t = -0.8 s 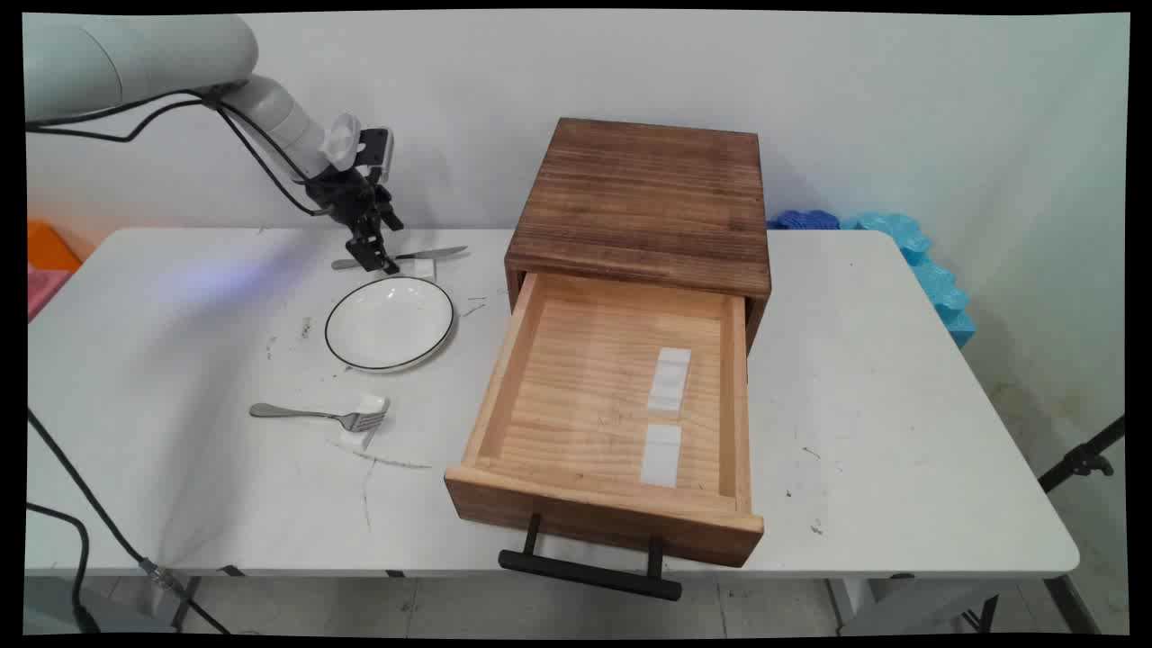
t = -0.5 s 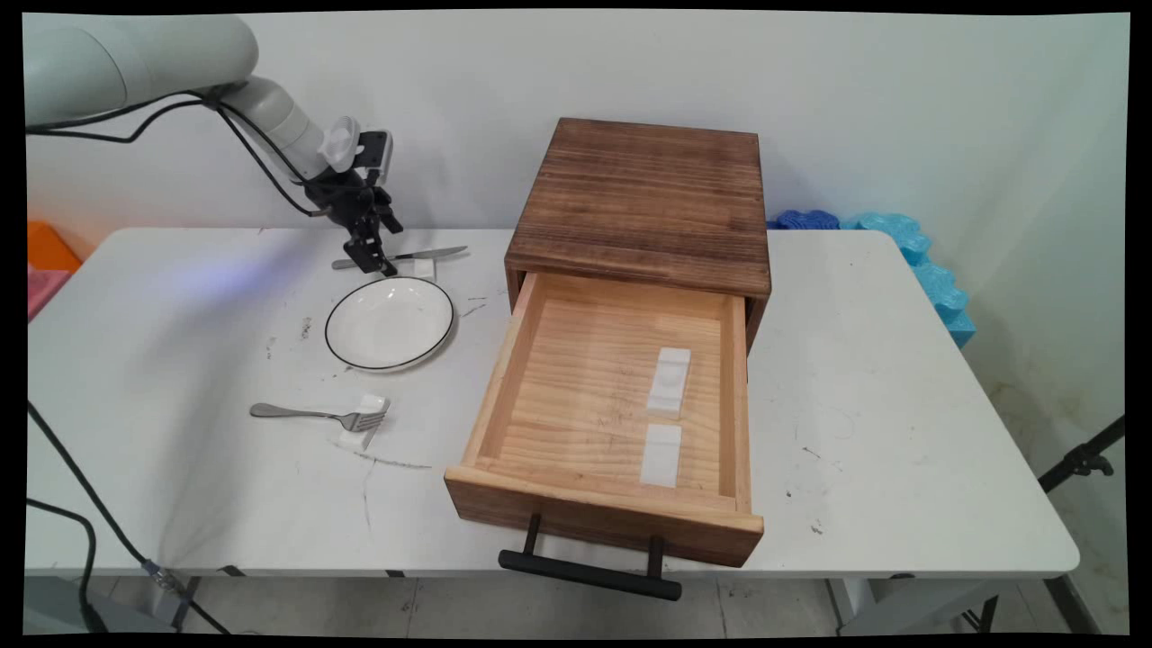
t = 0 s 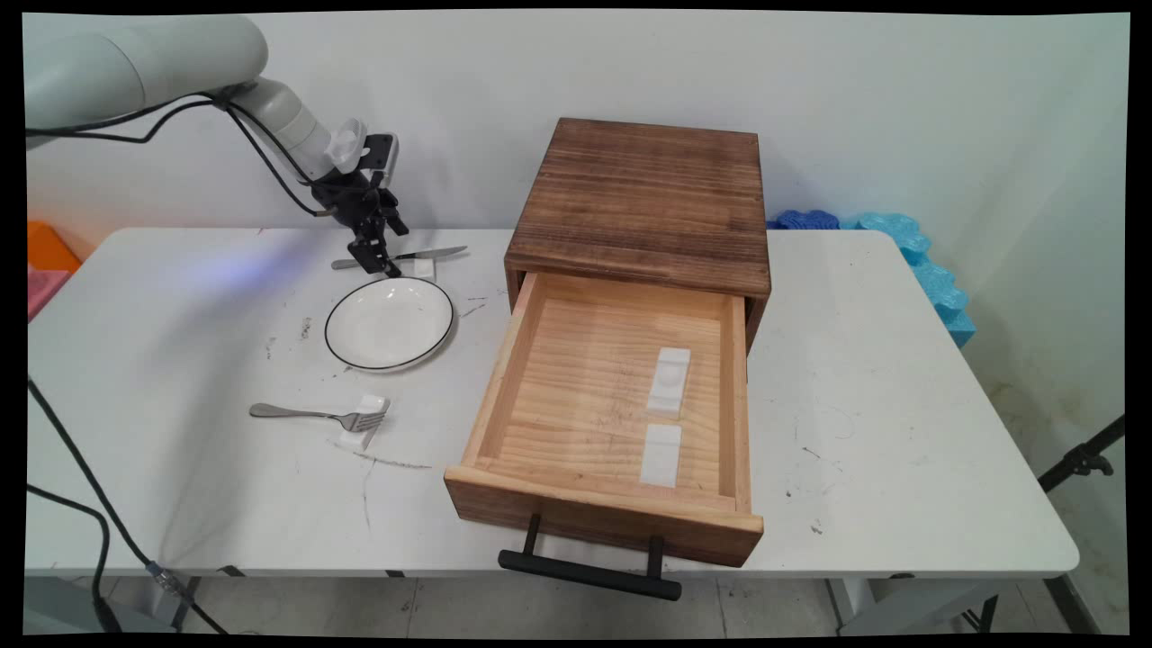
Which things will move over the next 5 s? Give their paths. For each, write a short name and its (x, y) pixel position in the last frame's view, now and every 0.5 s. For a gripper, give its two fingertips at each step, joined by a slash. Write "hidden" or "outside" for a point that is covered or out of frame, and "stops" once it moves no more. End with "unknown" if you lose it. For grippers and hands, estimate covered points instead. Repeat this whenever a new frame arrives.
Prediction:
silver table knife: (400, 257) (394, 254) (389, 251) (384, 247) (379, 236) (378, 216) (395, 205) (443, 217) (510, 251) (575, 288) (616, 315)
black robot gripper: (396, 275)/(403, 232) (394, 268)/(400, 238) (392, 261)/(397, 244) (390, 254)/(393, 247) (387, 244)/(391, 236) (389, 223)/(392, 216) (405, 214)/(408, 205) (455, 227)/(459, 218) (518, 262)/(521, 252) (576, 299)/(580, 288) (611, 329)/(616, 316)

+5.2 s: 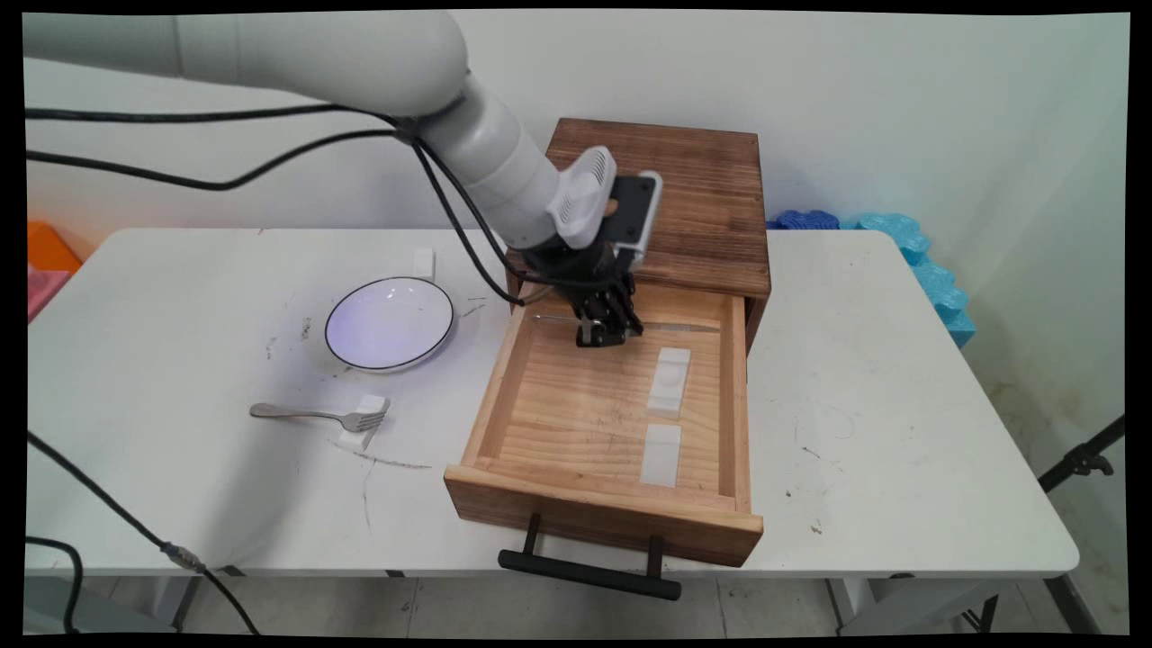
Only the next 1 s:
silver table knife: (626, 324) (632, 337) (637, 351)
black robot gripper: (617, 338)/(623, 326) (625, 353)/(630, 341) (628, 364)/(634, 351)

